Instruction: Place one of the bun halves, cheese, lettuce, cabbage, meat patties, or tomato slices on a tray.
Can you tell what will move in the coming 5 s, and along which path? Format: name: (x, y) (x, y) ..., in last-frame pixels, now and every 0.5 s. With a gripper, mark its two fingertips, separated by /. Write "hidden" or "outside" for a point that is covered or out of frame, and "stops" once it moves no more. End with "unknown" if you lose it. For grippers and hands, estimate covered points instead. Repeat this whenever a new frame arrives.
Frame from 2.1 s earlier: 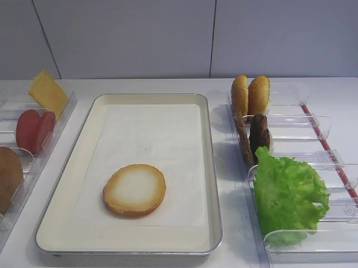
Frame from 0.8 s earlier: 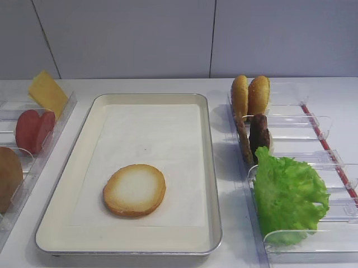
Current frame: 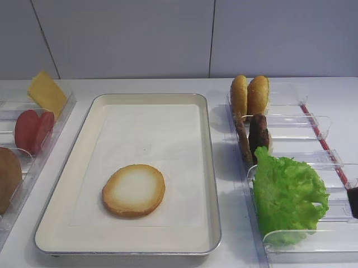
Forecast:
green lettuce leaf: (273, 193) (273, 193) (273, 193) (273, 193) (273, 193) (273, 193) (273, 193) (264, 179) (240, 163) (192, 162) (138, 171)
robot's right gripper: outside (328, 185)/(348, 174) (311, 178)/(330, 170) (285, 167)/(305, 156) (262, 177)/(287, 169) (264, 180)/(278, 176) (276, 183)/(279, 182) (279, 170)/(281, 170) (254, 146)/(257, 146) (197, 147)/(200, 147) (133, 157)/(136, 157)

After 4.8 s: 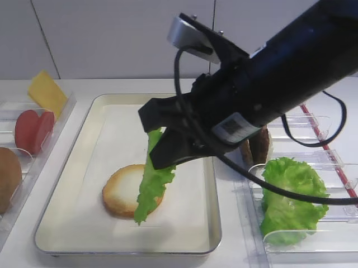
green lettuce leaf: (154, 175) (103, 162) (102, 172) (123, 183) (126, 185) (131, 185) (135, 186) stops
robot's right gripper: (153, 161)/(156, 161) (101, 150)/(104, 150) (100, 160)/(103, 160) (130, 168)/(133, 167) (134, 172)/(140, 171) (117, 177)/(155, 168) (142, 176)/(176, 160) (167, 121)/(203, 102) (180, 99)/(217, 79) (245, 58)/(285, 42) (356, 52)/outside

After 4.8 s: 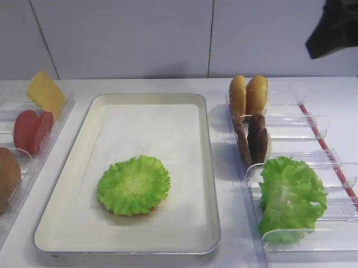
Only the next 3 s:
robot's right gripper: (317, 46)/(357, 38) outside outside outside stops

